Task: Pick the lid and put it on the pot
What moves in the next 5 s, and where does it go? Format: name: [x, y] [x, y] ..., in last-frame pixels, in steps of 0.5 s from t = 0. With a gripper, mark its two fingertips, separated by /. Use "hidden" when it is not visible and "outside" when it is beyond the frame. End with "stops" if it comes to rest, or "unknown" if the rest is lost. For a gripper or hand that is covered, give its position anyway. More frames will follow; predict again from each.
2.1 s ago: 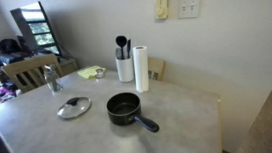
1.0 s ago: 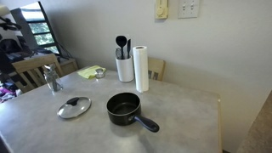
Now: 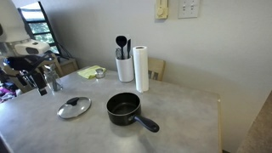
glass lid with black knob: [74, 108] [74, 108] [74, 108] [74, 108] [74, 108] [74, 108] [74, 107] [74, 102] [74, 97] [92, 94] [110, 90]
gripper: [45, 93]/[35, 86] [65, 97]/[57, 91] [68, 97]/[61, 91] [69, 102]/[63, 95] [72, 105]/[68, 98] [81, 104]/[77, 96] [79, 104]/[76, 101] [76, 105]/[74, 103] [79, 92]/[76, 90] [90, 80]/[84, 80] [113, 81]/[106, 82]

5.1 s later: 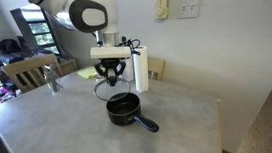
glass lid with black knob: [112, 89] [128, 95] [128, 97] [124, 101] [122, 101] [123, 101] [122, 101] [118, 102] [115, 102] [113, 103] [110, 104]
black pot with handle: [128, 111] [128, 111] [128, 111] [127, 111] [125, 110] [125, 110] [125, 110] [122, 110] [119, 111] [116, 112] [113, 113]
gripper: [116, 82]/[109, 83] [132, 88]/[124, 89] [132, 90]/[125, 90] [128, 96]/[121, 96] [125, 95]/[118, 95] [127, 94]/[120, 95] [126, 93]/[119, 94] [121, 94]/[114, 95] [117, 97]/[111, 97] [110, 101]/[104, 99] [114, 99]/[108, 97]

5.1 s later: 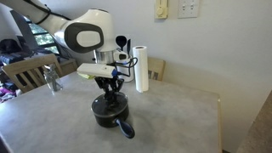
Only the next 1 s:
gripper: [115, 98]/[109, 97] [116, 98]/[108, 97] [118, 86]/[101, 85]

